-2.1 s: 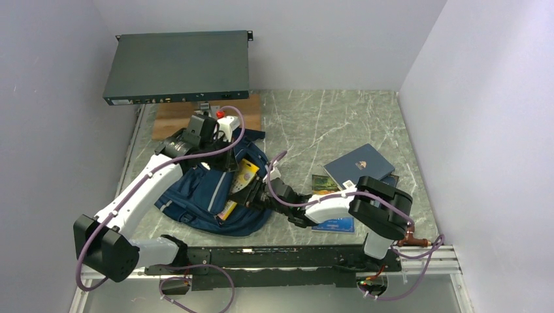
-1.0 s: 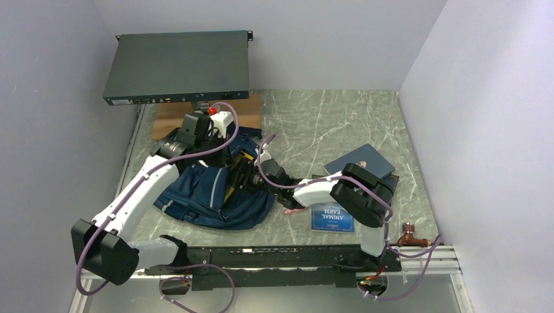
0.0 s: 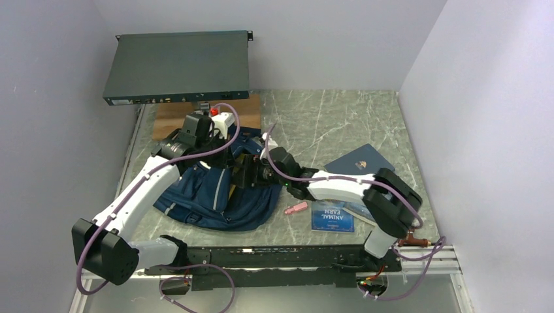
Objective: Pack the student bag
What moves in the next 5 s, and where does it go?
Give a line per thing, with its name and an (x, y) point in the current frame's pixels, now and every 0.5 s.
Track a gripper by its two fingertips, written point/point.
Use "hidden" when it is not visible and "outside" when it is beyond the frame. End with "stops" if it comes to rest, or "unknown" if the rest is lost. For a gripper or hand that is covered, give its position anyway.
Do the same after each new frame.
left gripper: (227, 168)/(231, 165) (228, 168)/(232, 165) (229, 168)/(233, 165) (225, 171)/(231, 167) (220, 177)/(229, 169) (206, 205)/(215, 198) (201, 213)/(211, 206) (203, 215)/(214, 202) (208, 217)/(217, 204) (213, 218)/(220, 210) (218, 220)/(222, 215)
right gripper: (234, 177)/(239, 183) (227, 213)/(231, 217) (214, 224)/(217, 228) (214, 227)/(217, 231) (223, 230)/(226, 234) (225, 228)/(227, 232) (228, 227)/(230, 232) (228, 226)/(230, 230) (233, 223)/(235, 226) (240, 219)/(242, 223) (247, 216)/(249, 219)

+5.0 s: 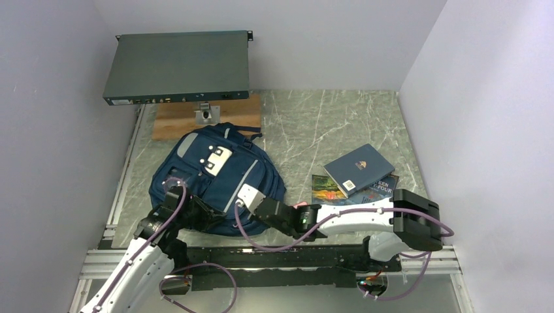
left gripper: (218, 220)/(222, 215) (213, 216)/(217, 213) (209, 214)/(213, 210) (208, 213)/(212, 209) (202, 217)/(210, 208) (196, 212)/(209, 198) (188, 182)/(202, 171) (179, 166)/(192, 159) (179, 169)/(189, 165) (182, 169)/(189, 167) (188, 168)/(194, 166)
right gripper: (248, 215)/(249, 219) (259, 187)/(261, 191) (261, 169)/(263, 173) (259, 161)/(260, 164) (261, 158)/(266, 165) (257, 165)/(265, 176) (234, 186)/(243, 194) (237, 187)/(243, 194) stops

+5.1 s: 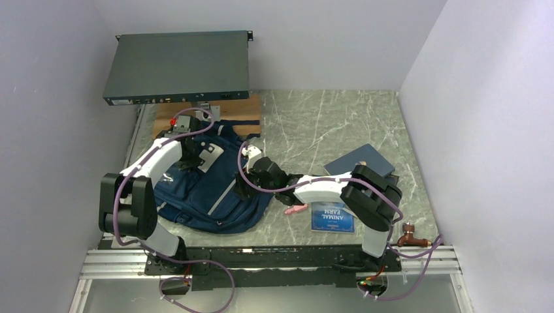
navy blue backpack: (209, 177) (209, 177) (209, 177) (210, 179) (210, 183) (209, 188) (214, 185) (224, 178) stops
left gripper: (190, 168)/(195, 166) (190, 169)/(195, 167) (186, 169)/(191, 167) (180, 181)/(185, 180) (173, 200)/(177, 199) (173, 212)/(177, 210) (181, 203)/(186, 201) (194, 189)/(199, 187) (190, 195)/(195, 193) stops
right gripper: (238, 190)/(242, 195) (238, 190)/(242, 195) (238, 190)/(242, 195) (237, 190)/(241, 195) (236, 190)/(240, 195) (235, 190)/(239, 195) (241, 188)/(245, 193) (251, 186)/(255, 191) (246, 185)/(250, 190) stops

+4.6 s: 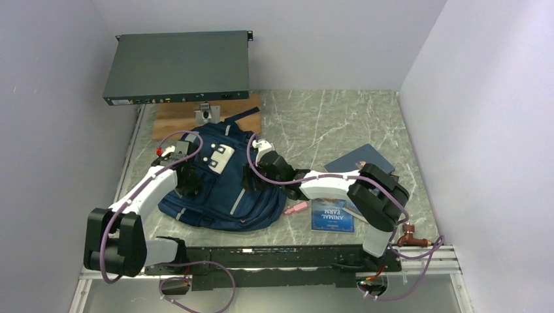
pink highlighter: (296, 208) (296, 208) (296, 208) (296, 208) (296, 208) (296, 208) (296, 208) (296, 208) (295, 210) (291, 214) (285, 220)
left gripper: (190, 195)/(195, 194) (188, 193)/(193, 191) (186, 202)/(191, 200) (188, 198)/(197, 192) (194, 184)/(207, 175) (202, 179)/(214, 171) (203, 179)/(216, 171) (203, 180)/(216, 172) (202, 181)/(215, 173) (202, 181)/(214, 173) (199, 183)/(211, 176)
right gripper: (244, 185)/(248, 190) (242, 182)/(247, 188) (241, 181)/(245, 186) (246, 184)/(252, 191) (264, 196)/(274, 200) (293, 212)/(304, 206) (298, 212)/(308, 210) (296, 207)/(302, 214) (293, 205)/(297, 217) (288, 210)/(292, 219) (284, 216)/(287, 223)

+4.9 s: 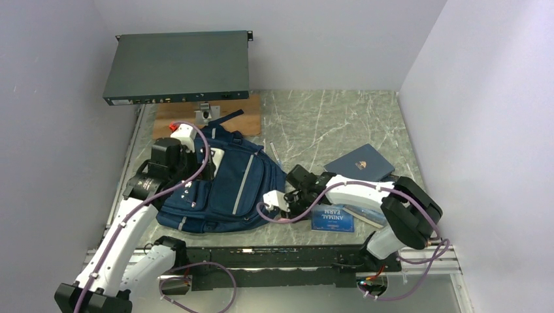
pink highlighter: (287, 218) (279, 226) (275, 216) (272, 212) (250, 204) (210, 191) (205, 189) (214, 196) (209, 190) (216, 195) (216, 195)
left gripper: (202, 181)/(214, 173) (190, 189)/(202, 186) (189, 194)/(199, 193) (192, 195)/(198, 194) (191, 193)/(196, 191) (188, 190)/(193, 188) (184, 190)/(189, 189) (187, 191)/(192, 189) (188, 188)/(195, 187) (194, 190)/(202, 188) (194, 189)/(200, 187)
right gripper: (285, 213)/(288, 220) (283, 223)/(284, 231) (279, 212)/(279, 220) (276, 208)/(275, 216) (256, 202)/(254, 209) (215, 188)/(213, 195) (211, 187)/(208, 194) (222, 196)/(219, 202) (214, 189)/(209, 195) (222, 192)/(219, 197) (222, 191)/(218, 196)

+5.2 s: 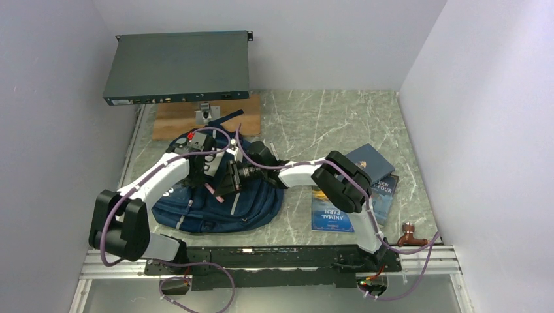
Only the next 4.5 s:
pink highlighter: (214, 193) (204, 192) (196, 189) hidden (195, 188) (194, 188) hidden hidden hidden hidden
right gripper: (218, 189)/(215, 195) (208, 189)/(205, 194) (204, 185)/(200, 191) (203, 187)/(201, 193) (205, 184)/(211, 189) (209, 184)/(220, 189) (204, 185)/(213, 191) (210, 186)/(221, 191) (242, 172)/(251, 180) (273, 158)/(280, 170)

